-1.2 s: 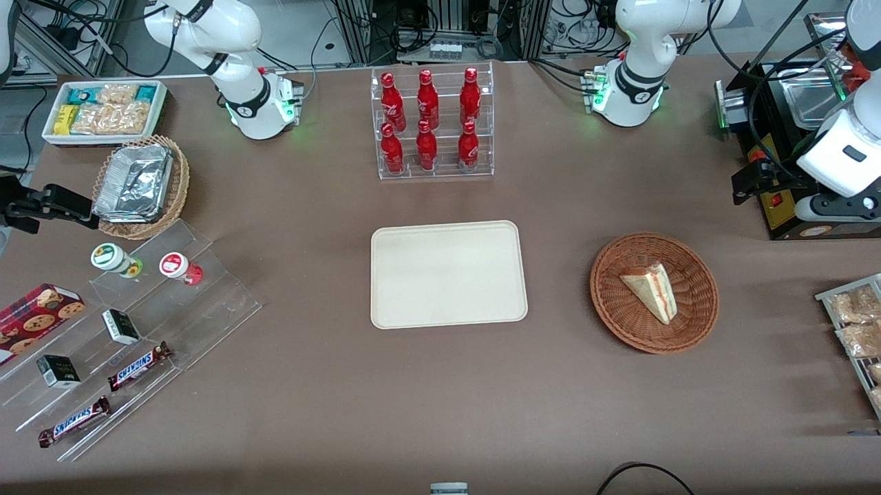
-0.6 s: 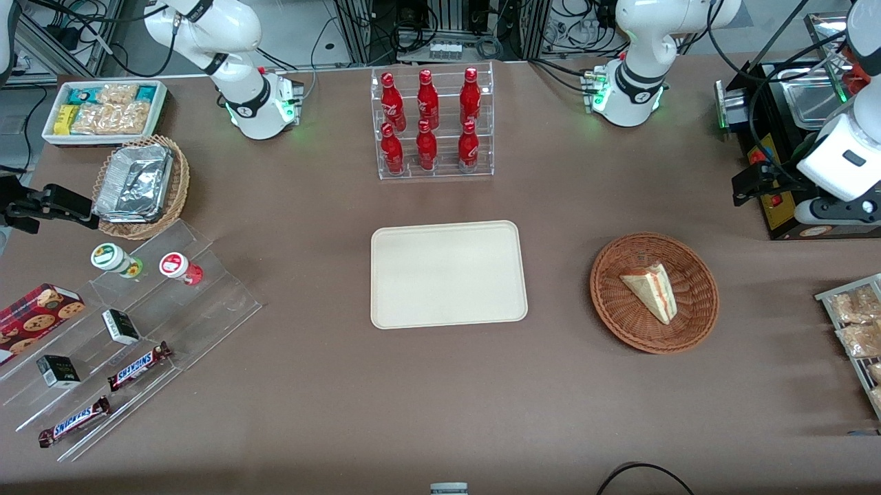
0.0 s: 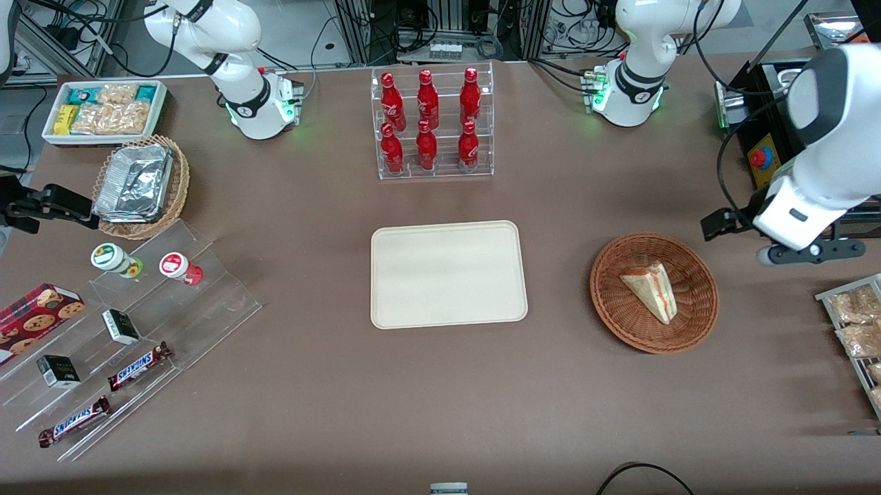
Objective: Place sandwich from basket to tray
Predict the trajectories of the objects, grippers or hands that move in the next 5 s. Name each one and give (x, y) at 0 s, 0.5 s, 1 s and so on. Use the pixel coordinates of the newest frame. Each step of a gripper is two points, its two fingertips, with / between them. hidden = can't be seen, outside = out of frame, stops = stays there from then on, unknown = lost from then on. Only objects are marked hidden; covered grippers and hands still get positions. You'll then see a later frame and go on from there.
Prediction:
triangular sandwich: (652, 292) (652, 292) (652, 292) (653, 292) (653, 293) (653, 294) (647, 294) (607, 285) (566, 275) (527, 273) (489, 273)
gripper: (707, 238)/(757, 232) (674, 267)/(713, 253) (653, 277)/(688, 262) (644, 285)/(677, 269) (639, 287)/(672, 272) (645, 285)/(661, 277) (653, 282)/(660, 279) (632, 264)/(639, 262) (570, 258)/(577, 257) (500, 252)/(507, 252) (467, 254)/(473, 254)

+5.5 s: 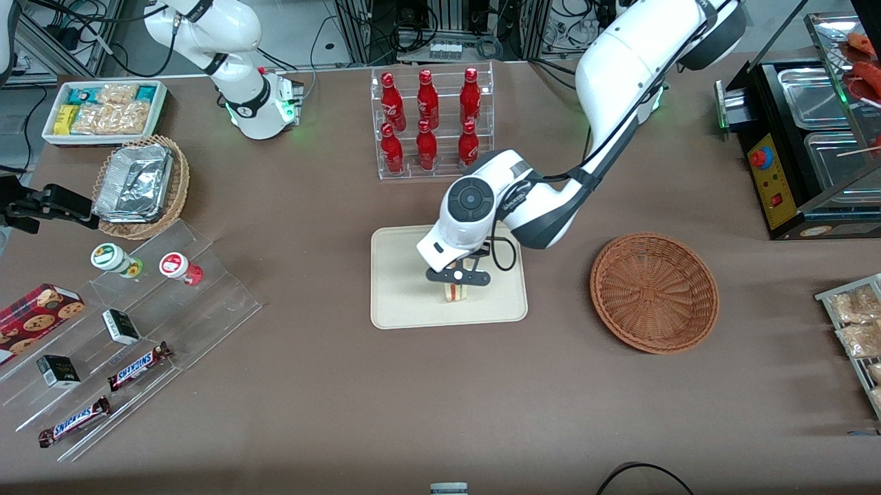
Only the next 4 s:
gripper: (453, 257)/(459, 258) (451, 257)/(457, 258) (442, 257)/(465, 259) (438, 260)/(477, 261) (487, 252)/(532, 246) (562, 235)/(612, 227) (632, 220)/(687, 214) (694, 197)/(753, 195) (724, 180)/(784, 178)

